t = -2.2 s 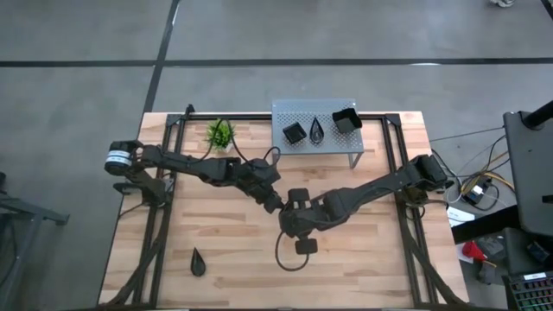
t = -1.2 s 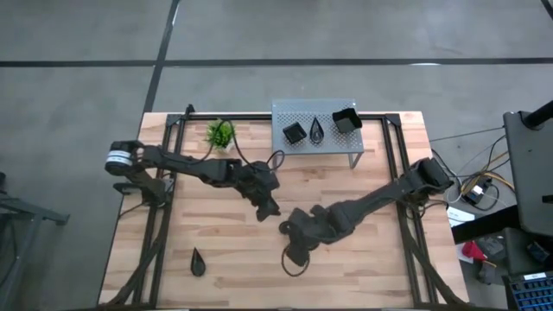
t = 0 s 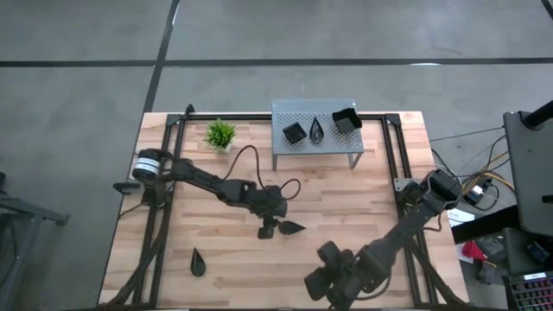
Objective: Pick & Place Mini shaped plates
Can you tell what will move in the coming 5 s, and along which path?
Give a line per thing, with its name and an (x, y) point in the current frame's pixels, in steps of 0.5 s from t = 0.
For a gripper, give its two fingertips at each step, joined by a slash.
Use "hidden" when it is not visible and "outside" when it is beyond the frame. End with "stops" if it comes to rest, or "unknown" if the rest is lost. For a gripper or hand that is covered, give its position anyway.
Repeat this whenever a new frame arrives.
black teardrop-shaped mini plate: (291, 228) (291, 228) (292, 230) (295, 225) (299, 206) (296, 187) (290, 175) (289, 172) (289, 173) (290, 174) (294, 169)
robot's left gripper: (286, 218)/(285, 225) (291, 220)/(290, 227) (291, 225)/(291, 225) (292, 224)/(292, 224) (298, 204)/(298, 204) (291, 179)/(291, 179) (284, 168)/(284, 168) (283, 164)/(283, 164) (283, 165)/(283, 165) stops
robot's right gripper: (311, 276)/(316, 272) (311, 274)/(316, 271) (312, 274)/(315, 271) (312, 273)/(315, 271) (308, 247)/(313, 246) (299, 215)/(306, 215) (297, 188)/(302, 189) (292, 179)/(297, 180) (292, 179)/(296, 180) (293, 178)/(295, 179) (297, 175)/(297, 175)

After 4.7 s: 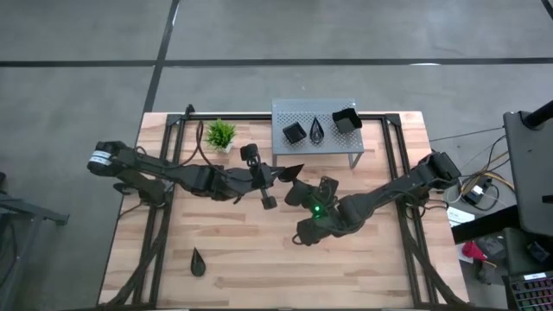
black teardrop-shaped mini plate: (290, 174) (297, 166) (302, 150) (311, 141) (316, 134) (317, 130) (317, 131) (317, 131) (317, 132) (317, 132) hidden
robot's left gripper: (283, 167)/(283, 167) (284, 168)/(285, 169) (277, 163)/(280, 171) (277, 186)/(278, 194) (274, 177)/(275, 185) (274, 176)/(275, 184) (271, 173)/(273, 180) (268, 166)/(269, 174) (267, 166)/(268, 174) (253, 179)/(253, 186) (237, 199)/(239, 205)
robot's right gripper: (294, 178)/(294, 178) (301, 170)/(301, 170) (307, 155)/(307, 155) (323, 144)/(323, 144) (323, 135)/(323, 135) (324, 129)/(324, 129) (323, 129)/(323, 129) (323, 130)/(323, 130) (322, 131)/(325, 130) (322, 131)/(327, 129) (314, 147)/(318, 144)

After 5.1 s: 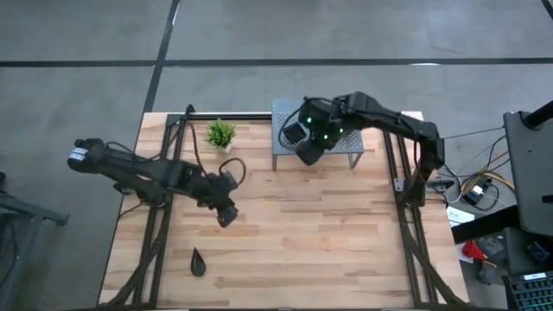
black teardrop-shaped mini plate: (198, 263) (198, 263) (198, 263) (198, 263) (198, 263) (197, 263) (198, 263) (200, 263) (209, 260) (232, 251) (260, 225)
robot's left gripper: (236, 204)/(239, 210) (223, 229)/(227, 232) (206, 256)/(211, 260) (194, 271)/(199, 276) (194, 272)/(199, 276) (191, 273)/(197, 277) (186, 266)/(192, 271) (190, 270)/(194, 273) (201, 269)/(201, 269) (227, 257)/(227, 257) (255, 229)/(255, 229)
robot's right gripper: (311, 152)/(315, 149) (300, 187)/(302, 183) (303, 202)/(304, 198) (301, 205)/(302, 202) (298, 207)/(299, 205) (297, 210)/(298, 207) (296, 210)/(297, 207) (295, 209)/(296, 206) (295, 209)/(296, 206) (296, 209)/(297, 206) (288, 216)/(290, 213)

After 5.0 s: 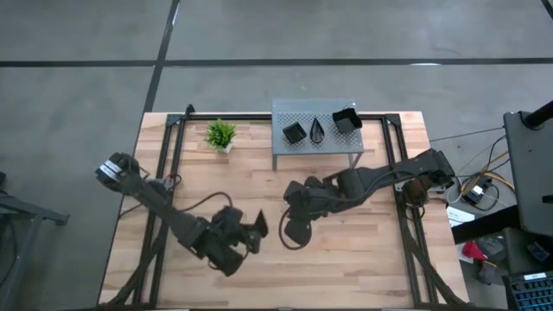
black teardrop-shaped mini plate: (260, 225) (272, 197) (273, 193) (275, 190) (276, 185) (276, 179) (290, 158) (309, 136) (316, 132) stops
robot's left gripper: (255, 229)/(255, 229) (266, 198)/(266, 198) (268, 185)/(268, 185) (268, 183)/(268, 183) (268, 185)/(268, 185) (266, 183)/(267, 184) (255, 170)/(261, 175) (248, 158)/(253, 164) (246, 160)/(249, 166) (240, 156)/(243, 163) (239, 156)/(243, 163)
robot's right gripper: (288, 216)/(290, 213) (283, 211)/(289, 200) (281, 198)/(287, 190) (282, 195)/(285, 190) (283, 193)/(285, 191) (284, 186)/(284, 185) (291, 157)/(291, 157) (321, 136)/(321, 136) stops

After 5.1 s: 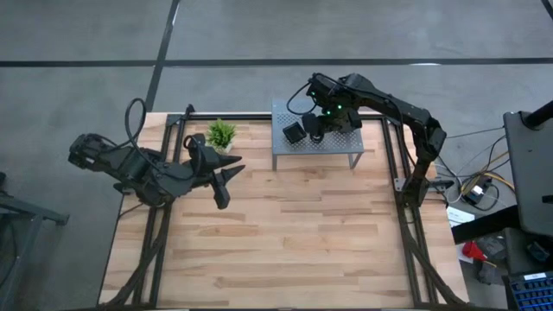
robot's left gripper: (239, 156)/(242, 162) (237, 154)/(241, 160) (237, 156)/(240, 162) (245, 169)/(245, 169) (232, 171)/(232, 171) (225, 177)/(225, 177) (226, 192)/(226, 192) (222, 193)/(222, 193) (217, 196)/(217, 196) stops
robot's right gripper: (323, 133)/(323, 133) (323, 133)/(325, 132) (314, 138)/(318, 137) (285, 147)/(285, 147) (268, 177)/(268, 177) (277, 193)/(277, 193) (275, 209)/(275, 209) (281, 213)/(281, 213) (299, 199)/(299, 199) (330, 189)/(330, 189) (343, 189)/(343, 189)

